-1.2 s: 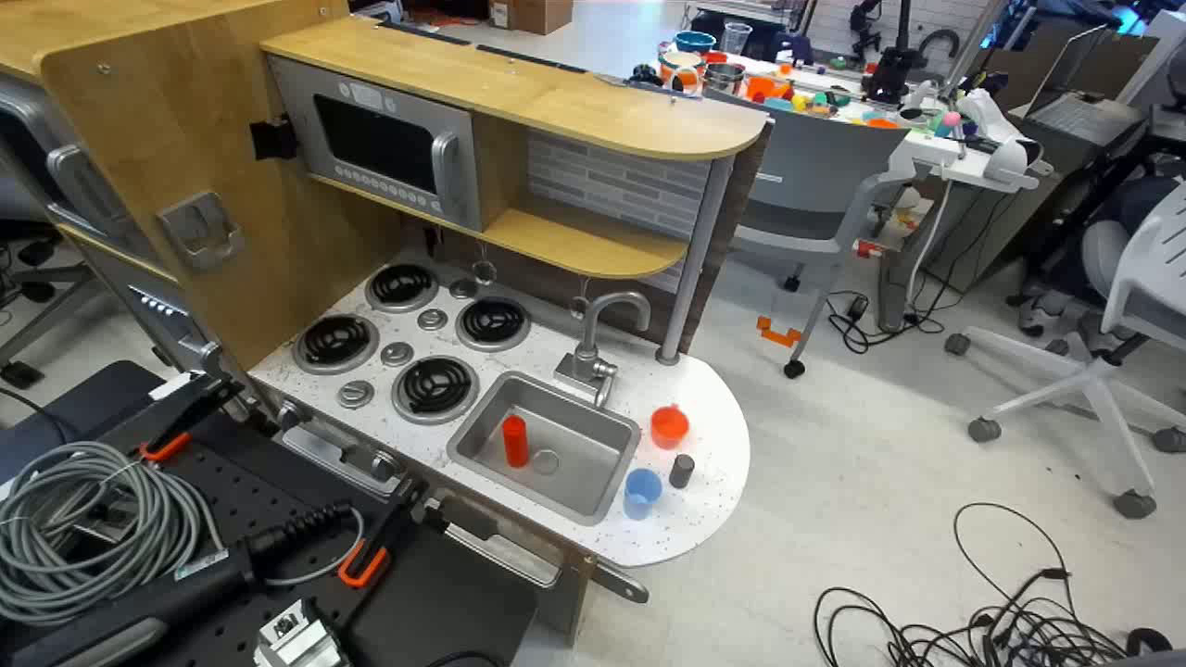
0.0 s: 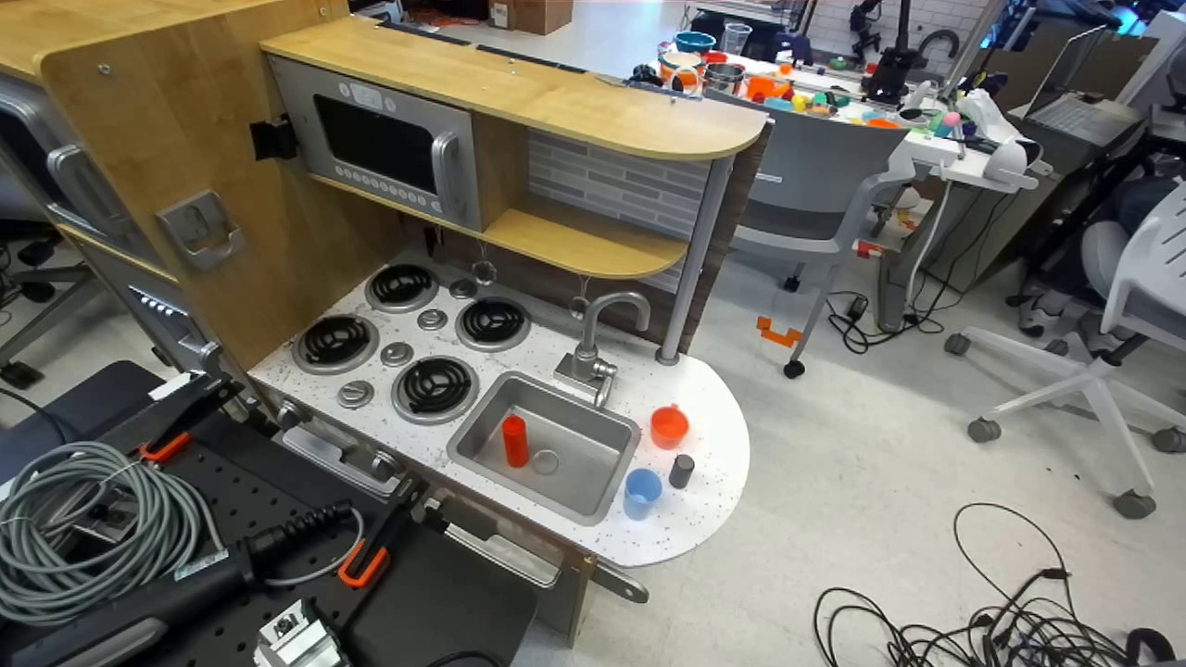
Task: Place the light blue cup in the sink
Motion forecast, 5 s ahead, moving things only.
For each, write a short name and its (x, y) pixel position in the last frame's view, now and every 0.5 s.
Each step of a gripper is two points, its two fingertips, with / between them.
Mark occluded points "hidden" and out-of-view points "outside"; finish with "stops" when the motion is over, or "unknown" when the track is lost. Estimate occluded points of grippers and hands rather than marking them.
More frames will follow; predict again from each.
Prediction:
gripper: outside outside (269, 76)/(145, 24) (497, 288)/(403, 267) (597, 429)/(514, 401) (647, 498)/(572, 470) (667, 505)/(597, 483) (665, 496)/(598, 477) (651, 489)/(586, 471) (643, 485)/(581, 468) (628, 491)/(591, 481)

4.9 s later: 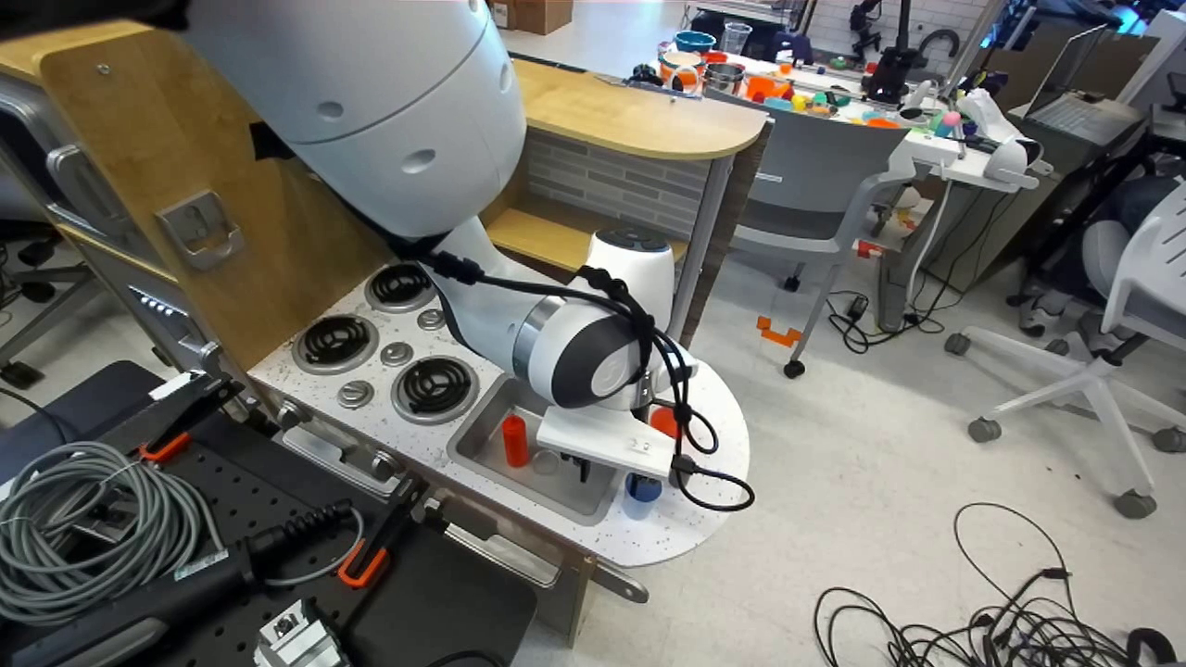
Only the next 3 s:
light blue cup: (641, 493) (630, 487) (625, 463) (592, 458) (569, 469) (575, 480) (560, 480)
gripper: (633, 489)/(588, 477) (620, 484)/(611, 481) (612, 458)/(610, 457) (580, 453)/(578, 452) (558, 465)/(555, 465) (570, 479)/(562, 480) (590, 449)/(549, 453)

